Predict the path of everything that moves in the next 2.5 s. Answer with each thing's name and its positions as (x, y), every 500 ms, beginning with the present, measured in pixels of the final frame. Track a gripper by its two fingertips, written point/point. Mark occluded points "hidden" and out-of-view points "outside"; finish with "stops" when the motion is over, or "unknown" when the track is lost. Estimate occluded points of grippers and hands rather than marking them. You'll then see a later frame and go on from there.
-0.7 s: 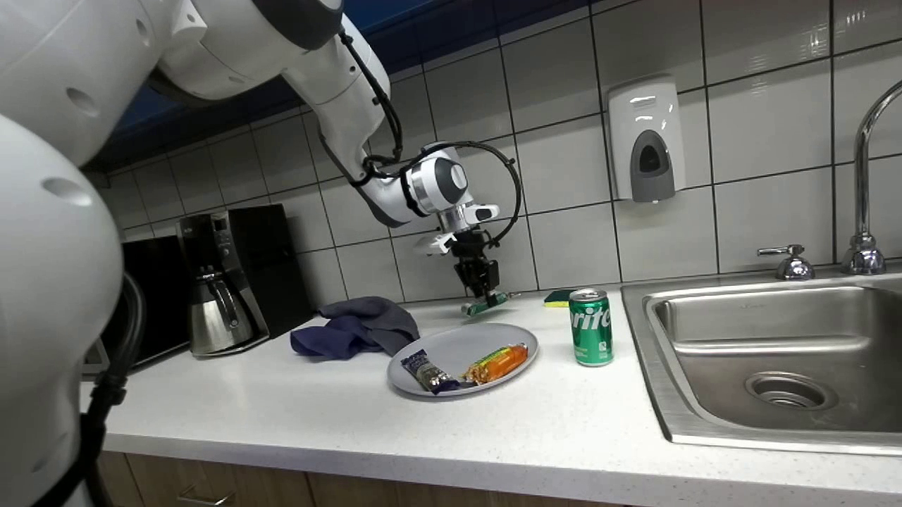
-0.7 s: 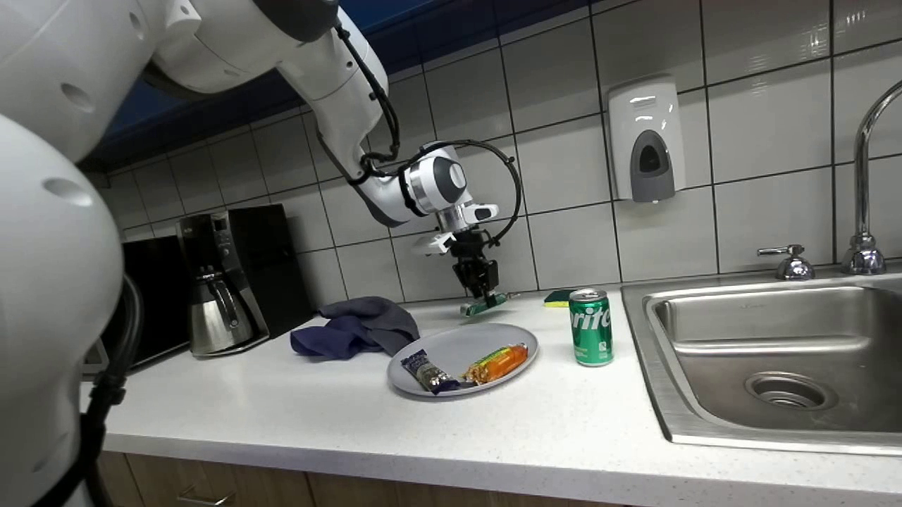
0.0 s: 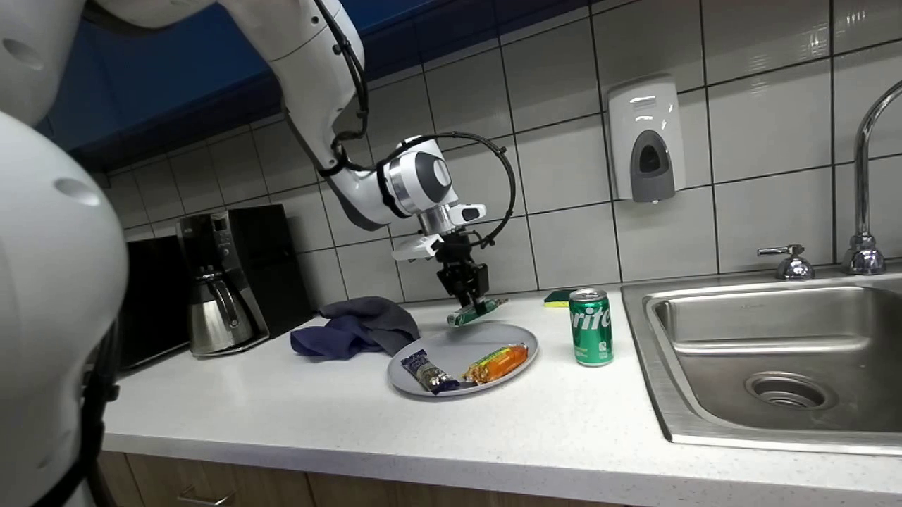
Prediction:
green wrapped snack bar: (476, 311) (475, 320) (473, 329) (472, 337) stops
gripper: (482, 313)/(470, 313) (479, 330)/(465, 330) (480, 336)/(462, 336) (481, 323)/(447, 325) (466, 316)/(430, 318) (449, 307)/(411, 310)

